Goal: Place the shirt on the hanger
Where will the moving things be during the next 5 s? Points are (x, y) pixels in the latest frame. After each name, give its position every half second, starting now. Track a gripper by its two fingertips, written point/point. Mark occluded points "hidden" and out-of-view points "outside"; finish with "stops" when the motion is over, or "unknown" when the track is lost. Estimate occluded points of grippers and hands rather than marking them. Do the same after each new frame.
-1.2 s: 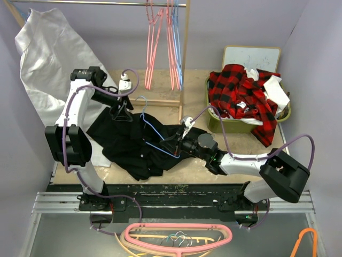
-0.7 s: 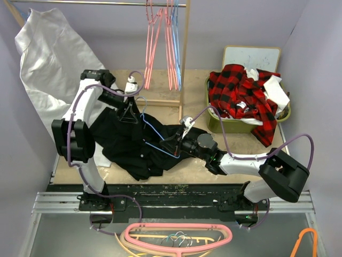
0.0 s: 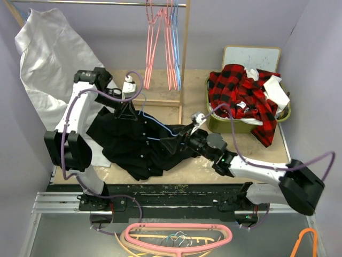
black button-up shirt: (140, 141) (139, 138) (138, 138) (138, 139) (142, 141) (144, 139) (143, 140) (145, 146) stops
light blue hanger: (146, 125) (141, 116) (140, 115) (140, 117) (139, 121) (137, 118) (137, 119) (139, 130) (140, 134) (140, 130) (139, 128)
robot's left gripper: (139, 117)/(139, 118) (134, 110)/(135, 112) (134, 110)/(134, 112) (132, 112)/(133, 114) (128, 115)/(128, 117) (125, 109)/(125, 111) (131, 112)/(132, 114) (134, 125)/(134, 126) (136, 127)/(136, 129) (136, 123)/(136, 125) (136, 123)/(136, 125)
robot's right gripper: (160, 140)/(172, 130) (173, 147)/(184, 139) (170, 150)/(178, 144) (174, 140)/(174, 140) (188, 123)/(189, 123) (182, 128)/(182, 128) (154, 149)/(161, 134) (176, 134)/(187, 114) (167, 139)/(169, 123) (164, 138)/(164, 137) (153, 137)/(154, 136)

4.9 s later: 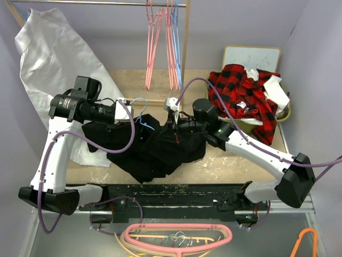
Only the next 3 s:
black button-up shirt: (147, 145) (147, 143) (144, 139) (132, 112) (140, 98) (144, 90) (145, 88)
light blue hanger: (139, 128) (140, 126) (134, 117) (120, 64) (133, 41) (140, 30) (143, 27)
robot's left gripper: (136, 123)/(136, 125) (115, 104)/(123, 124) (64, 77)/(89, 95) outside outside outside outside
robot's right gripper: (154, 138)/(154, 137) (157, 132)/(157, 131) (146, 132)/(147, 131) (133, 65)/(133, 65) (140, 51)/(141, 51) (144, 40)/(145, 40) (146, 40)/(147, 40)

